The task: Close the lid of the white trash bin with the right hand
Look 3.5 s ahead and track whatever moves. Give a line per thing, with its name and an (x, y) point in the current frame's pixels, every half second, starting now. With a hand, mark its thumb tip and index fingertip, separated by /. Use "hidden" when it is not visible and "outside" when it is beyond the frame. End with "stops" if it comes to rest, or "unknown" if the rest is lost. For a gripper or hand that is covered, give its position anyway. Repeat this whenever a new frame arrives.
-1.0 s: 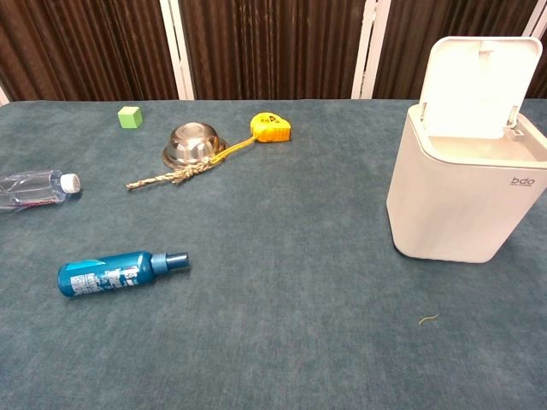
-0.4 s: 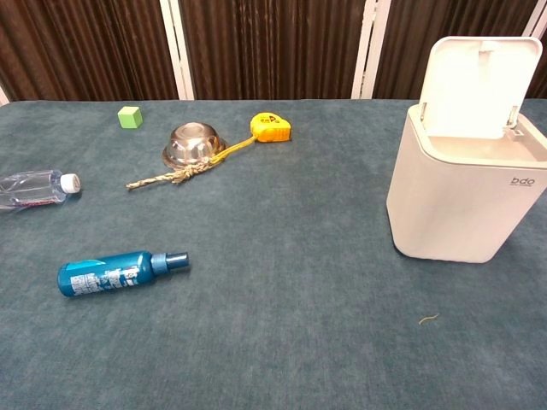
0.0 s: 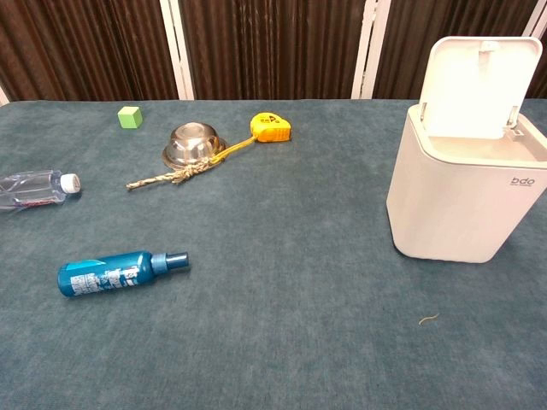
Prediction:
white trash bin lid: (479, 86) (479, 86) (479, 86) (480, 86) (485, 92) (487, 115) (485, 134) (485, 136)
right black robot hand: outside outside (544, 41)/(489, 21) (543, 59)/(493, 35) (545, 74)/(516, 53) (545, 102)/(519, 103) (545, 128)/(524, 139) (545, 137)/(528, 149)

